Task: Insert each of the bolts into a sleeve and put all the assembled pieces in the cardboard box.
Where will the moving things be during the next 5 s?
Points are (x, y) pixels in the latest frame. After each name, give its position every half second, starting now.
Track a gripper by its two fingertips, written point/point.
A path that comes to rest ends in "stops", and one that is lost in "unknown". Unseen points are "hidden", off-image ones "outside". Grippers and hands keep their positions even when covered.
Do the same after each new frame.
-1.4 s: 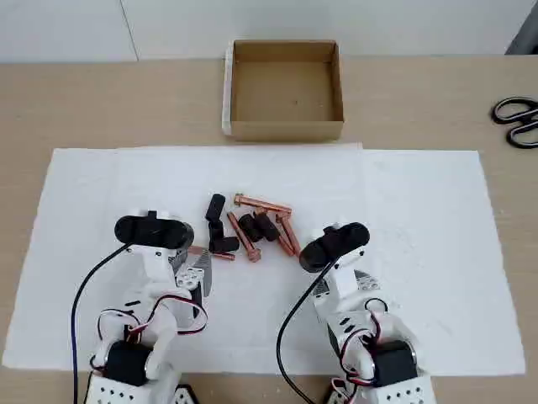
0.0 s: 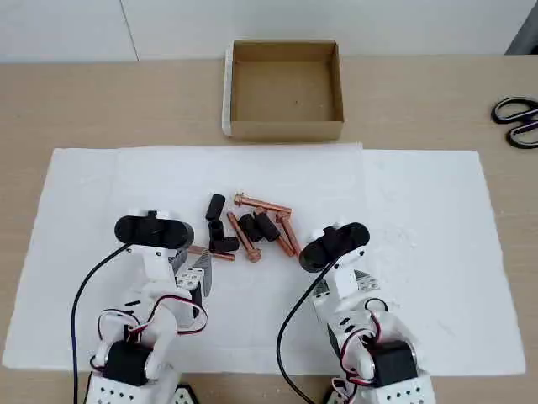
left gripper: (186, 250)/(207, 250) (186, 250)/(207, 250) (186, 250)/(207, 250) (186, 250)/(207, 250) (186, 250)/(207, 250) (186, 250)/(207, 250) (186, 250)/(207, 250) (186, 250)/(207, 250) (185, 249)/(207, 248) (146, 222)/(169, 219) (119, 202)/(143, 198)
right gripper: (312, 252)/(339, 242) (312, 252)/(339, 242) (312, 252)/(339, 242) (312, 252)/(339, 242) (339, 228)/(373, 218) (390, 183)/(437, 174) (375, 173)/(418, 166) (344, 171)/(378, 166) (330, 169)/(359, 166) (328, 168)/(357, 165) (314, 173)/(343, 168)

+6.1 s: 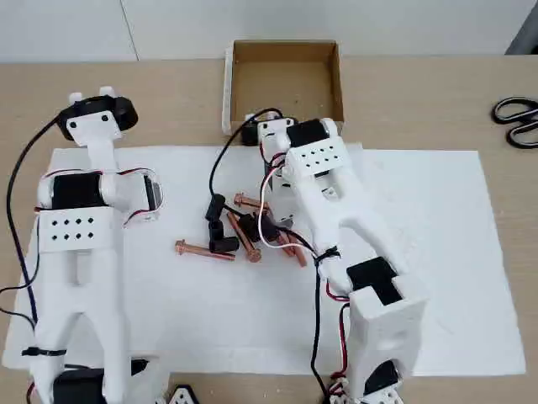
black sleeve: (266, 226) (267, 228) (267, 229) (265, 230) (264, 231) (263, 232) (265, 233) (283, 216) (318, 209) (332, 218) (335, 217)
copper bolt: (262, 204) hidden hidden hidden hidden hidden hidden (273, 183) stops
copper bolt: (292, 238) hidden hidden (303, 237) stops
copper bolt: (244, 237) (244, 237) (244, 237) (240, 239) (239, 240) (235, 242) stops
black sleeve: (250, 227) (250, 228) (250, 229) (248, 231) (247, 231) (240, 233) stops
black sleeve: (224, 244) (224, 244) (224, 244) (223, 245) (223, 246) (217, 248) (212, 249) stops
left gripper: (113, 194)/(137, 192) (113, 194)/(137, 192) (113, 194)/(137, 192) (113, 194)/(137, 192) (113, 194)/(137, 192) (113, 194)/(137, 192) (113, 194)/(137, 192) (113, 194)/(137, 192) (129, 196)/(153, 195) (140, 198)/(163, 198) (143, 198)/(166, 199)
right gripper: (267, 190)/(296, 181) (259, 201)/(288, 191) (251, 212)/(280, 200) (248, 217)/(276, 205) (248, 220)/(276, 208) (249, 224)/(272, 214) (252, 226)/(270, 218) (272, 209)/(289, 203) (308, 202)/(325, 198) (322, 212)/(340, 209) (325, 211)/(343, 208)

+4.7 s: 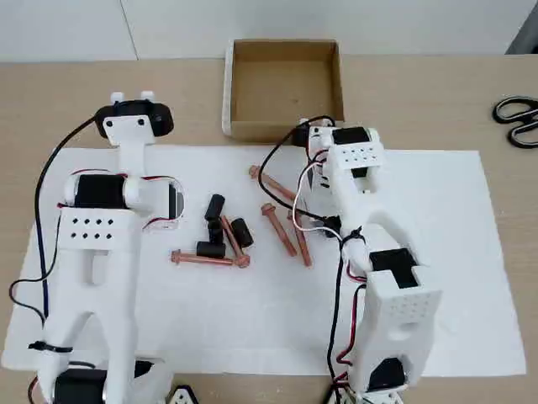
black sleeve: (331, 223) (338, 214) (345, 204) (352, 194) (375, 192) (398, 190) (398, 190) (398, 190) (396, 195) (400, 191) (406, 185)
copper bolt: (278, 229) (278, 229) (278, 229) (278, 229) (278, 229) (278, 229) (279, 229) (280, 229) (276, 231) (271, 217) (266, 200)
left gripper: (140, 198)/(163, 198) (145, 199)/(168, 199) (150, 199)/(173, 201) (155, 200)/(178, 202) (219, 199)/(248, 200) (283, 197)/(319, 199) (264, 209)/(296, 206) (256, 217)/(284, 210) (263, 223)/(276, 217) (262, 209)/(272, 204) (258, 189)/(269, 186)
right gripper: (321, 217)/(339, 214) (328, 207)/(346, 205) (335, 198)/(353, 195) (342, 188)/(361, 186) (366, 185)/(384, 185) (389, 182)/(408, 184) (389, 182)/(408, 184) (389, 182)/(408, 184) (388, 187)/(406, 189) (391, 183)/(411, 185) (396, 177)/(416, 179)

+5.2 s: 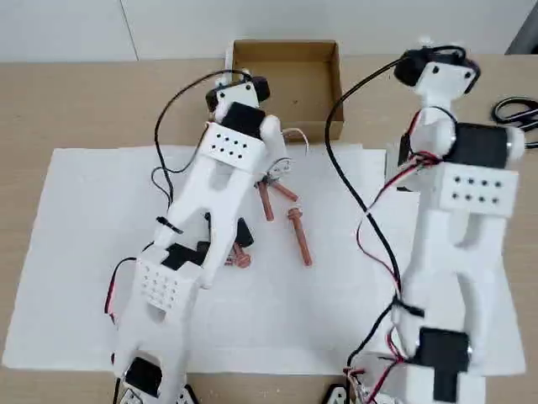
black sleeve: (408, 183) (393, 199) (391, 232) (391, 241) (365, 239) (338, 240) (333, 241) (332, 241) (335, 233) (325, 212) (321, 214)
copper bolt: (264, 193) (248, 167) (236, 174) (227, 169) (284, 165) (323, 171) (319, 168) (306, 163) (251, 167) (259, 163) (287, 172)
left gripper: (256, 182)/(268, 179) (242, 150)/(254, 150) (229, 153)/(242, 153) (220, 147)/(234, 147) (278, 139)/(299, 145) (320, 147)/(341, 155) (316, 145)/(338, 152) (303, 139)/(324, 145) (245, 149)/(268, 151) (251, 143)/(273, 146) (281, 156)/(303, 156)
right gripper: (398, 174)/(419, 177) (386, 196)/(408, 194) (376, 229)/(402, 227) (375, 234)/(403, 233) (348, 235)/(377, 231) (322, 239)/(349, 232) (317, 240)/(343, 232) (317, 240)/(343, 232) (319, 231)/(346, 226) (310, 210)/(336, 205) (306, 216)/(331, 207)

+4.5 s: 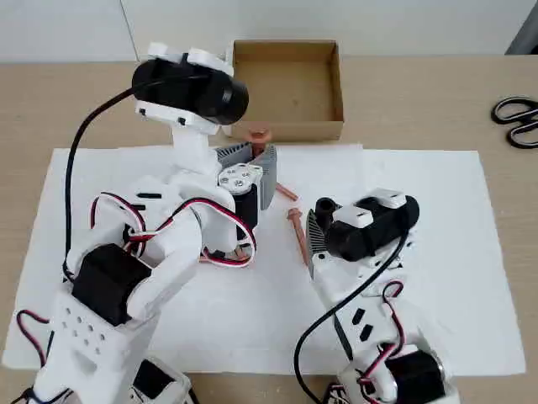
black sleeve: (325, 212) (321, 214) (313, 220) (308, 222) (308, 222) (308, 223) (306, 224) (305, 225) (304, 226) hidden hidden
copper bolt: (259, 163) (287, 172) (296, 179) (300, 188) (302, 191) (299, 190) (298, 191) (299, 197) (298, 202) (302, 209) (304, 213)
left gripper: (251, 143)/(273, 146) (281, 156)/(303, 156) (290, 167)/(311, 164) (294, 177)/(315, 174) (296, 180)/(317, 178) (293, 179)/(313, 176) (292, 180)/(313, 176) (293, 186)/(313, 183) (292, 193)/(311, 191) (295, 197)/(314, 198) (297, 199)/(316, 202)
right gripper: (310, 210)/(336, 205) (306, 216)/(331, 207) (298, 223)/(323, 212) (294, 226)/(319, 215) stops

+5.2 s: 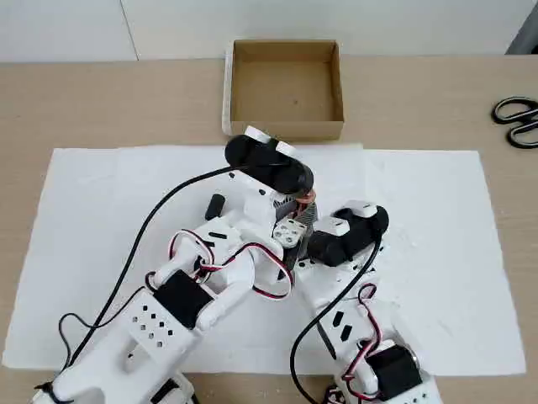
black sleeve: hidden (302, 222) (301, 225) (301, 228) (305, 228) hidden (381, 53) (309, 57) (303, 81) hidden hidden
copper bolt: (303, 214) (302, 221) (301, 224) (300, 228) (333, 223) (440, 171) (381, 52) (309, 56) (303, 80) hidden hidden
left gripper: (297, 199)/(316, 203) (292, 202)/(330, 213) (253, 189)/(300, 198) (214, 177)/(271, 182) (112, 178)/(169, 162) (38, 210)/(92, 192) (42, 219)/(98, 205) (47, 228)/(105, 224) (50, 231)/(108, 229) stops
right gripper: (291, 227)/(315, 217) (288, 226)/(314, 219) (288, 225)/(313, 219) (287, 224)/(313, 219) (321, 218)/(346, 214) (425, 166)/(452, 165) (370, 55)/(393, 51) (300, 59)/(318, 54) (296, 83)/(316, 77) (298, 79)/(327, 69) (305, 64)/(338, 56)

